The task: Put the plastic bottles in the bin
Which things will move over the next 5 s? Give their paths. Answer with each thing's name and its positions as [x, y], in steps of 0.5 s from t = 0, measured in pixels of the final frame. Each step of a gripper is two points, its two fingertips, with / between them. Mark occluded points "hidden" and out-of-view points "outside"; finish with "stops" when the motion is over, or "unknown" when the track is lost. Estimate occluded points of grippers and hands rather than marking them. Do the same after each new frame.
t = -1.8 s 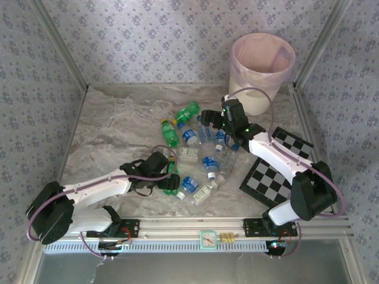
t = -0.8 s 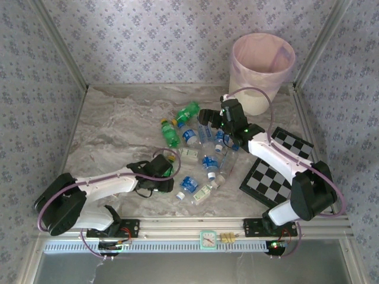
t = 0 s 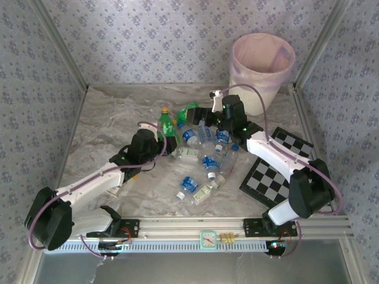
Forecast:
green bottle with yellow cap: [166, 130] [174, 121] [177, 120] [188, 118] [201, 110] [228, 78] [255, 46] hidden hidden hidden hidden
robot's left gripper: [163, 140]/[174, 139] [175, 131]/[184, 131] [179, 131]/[187, 132] [176, 130]/[189, 131] [158, 135]/[174, 130] [160, 142]/[177, 137] [162, 142]/[179, 138] [161, 143]/[179, 139] [162, 143]/[179, 140] [162, 142]/[180, 141] [172, 152]/[190, 157]
robot's right gripper: [187, 112]/[203, 112] [175, 115]/[185, 114] [172, 116]/[179, 115] [172, 116]/[179, 114] [197, 105]/[207, 105] [237, 49]/[250, 49] [253, 36]/[266, 38] [250, 56]/[263, 57] [249, 52]/[271, 54] [229, 67]/[253, 67] [211, 107]/[232, 109]

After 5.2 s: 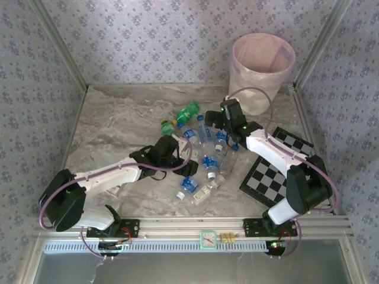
blue-label bottle with white cap: [191, 183] [189, 183] [183, 180] [179, 159] [174, 138] [177, 133] [181, 130] [184, 130] [187, 128] [208, 105] [256, 52]
robot's left gripper: [178, 159]/[195, 166] [180, 175]/[195, 182] [177, 178]/[191, 185] [176, 170]/[187, 175] [170, 138]/[182, 140] [177, 129]/[187, 131] [180, 130]/[189, 131] [184, 130]/[192, 132] [179, 128]/[193, 130] [156, 135]/[175, 131] [155, 141]/[173, 135]
robot's right gripper: [211, 115]/[231, 118] [211, 115]/[232, 119] [212, 115]/[232, 118] [210, 114]/[230, 118] [195, 109]/[209, 111] [183, 113]/[191, 114] [180, 113]/[187, 114] [177, 118]/[183, 117] [182, 117]/[189, 116] [204, 93]/[214, 91] [252, 40]/[265, 41]

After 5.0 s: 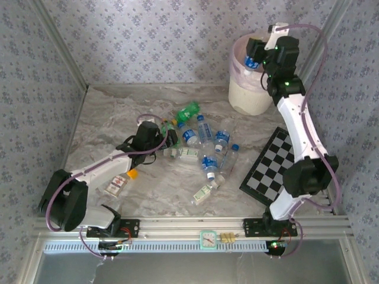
clear bottle with blue cap: [228, 162] [228, 162] [228, 162] [228, 162] [228, 162] [228, 162] [228, 162] [229, 161] [230, 160] [231, 147] [237, 104]
robot's right gripper: [253, 39]/[266, 41] [258, 35]/[270, 38] [250, 48]/[266, 53] [245, 45]/[267, 49] [222, 87]/[244, 88] [224, 131]/[246, 135] [222, 151]/[241, 156] [221, 157]/[237, 162] [225, 159]/[236, 163] [226, 149]/[235, 152] [229, 95]/[237, 97]

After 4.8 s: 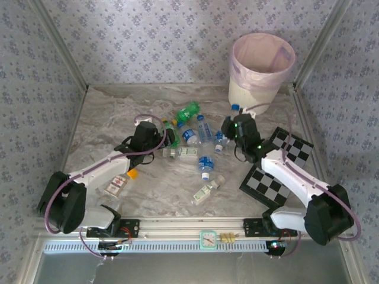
clear bottle with blue cap: [231, 127] [248, 61] [251, 57] [253, 53] [251, 57] hidden hidden hidden [253, 64] stops
robot's left gripper: [152, 139]/[170, 134] [150, 139]/[168, 133] [147, 141]/[165, 135] [143, 143]/[162, 136] [142, 142]/[161, 136] [142, 142]/[161, 136] [144, 144]/[162, 138] [144, 140]/[162, 133] stops
robot's right gripper: [227, 123]/[235, 126] [243, 59]/[251, 62] [258, 33]/[266, 37] [249, 51]/[257, 55] [248, 45]/[262, 52] [235, 43]/[254, 47] [209, 93]/[231, 92] [217, 122]/[238, 126] [215, 128]/[234, 132] [217, 130]/[232, 135] [220, 133]/[230, 136]

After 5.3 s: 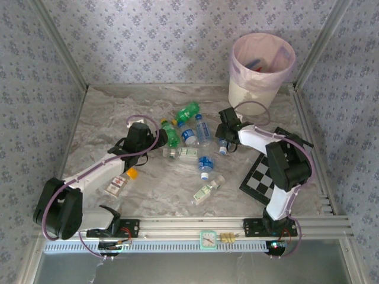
blue-label bottle with white cap: [225, 137] [227, 105] [243, 70] [264, 44] [260, 56] [255, 63] stops
clear bottle with white-green label: [207, 191] [207, 191] [207, 191] [207, 191] [207, 191] [207, 191] [207, 191] [207, 191] [207, 191] [206, 188] [209, 182]
robot's left gripper: [144, 141]/[163, 134] [145, 140]/[163, 134] [145, 140]/[163, 133] [144, 141]/[162, 134] [142, 141]/[160, 134] [142, 141]/[160, 134] [151, 141]/[169, 137] [177, 157]/[194, 165] [189, 182]/[203, 196] [191, 184]/[206, 199] [194, 186]/[202, 195]
robot's right gripper: [221, 132]/[231, 136] [214, 110]/[224, 112] [247, 52]/[257, 55] [263, 32]/[272, 37] [257, 48]/[265, 54] [254, 45]/[269, 57] [254, 42]/[272, 53] [232, 88]/[253, 94] [232, 120]/[253, 127] [241, 125]/[261, 133] [245, 123]/[264, 133]

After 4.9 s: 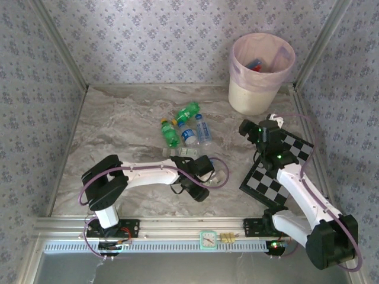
clear bottle with white-green label: [208, 184] [211, 175] [200, 133] [195, 124] [192, 121] [194, 121] [209, 113] [247, 74] [257, 59] [260, 50] hidden
robot's left gripper: [193, 186]/[202, 196] [199, 177]/[207, 186] [192, 143]/[201, 146] [187, 132]/[197, 134] [186, 130]/[196, 132] [184, 131]/[197, 134] [168, 132]/[187, 133] [152, 139]/[171, 134] stops
robot's right gripper: [247, 123]/[265, 133] [235, 120]/[252, 128] [220, 110]/[233, 115] [194, 112]/[203, 114] [185, 118]/[193, 118] [186, 119]/[192, 119] [204, 117]/[212, 118] [238, 77]/[249, 79] [260, 34]/[272, 38] [255, 45]/[266, 48] [252, 46]/[272, 54]

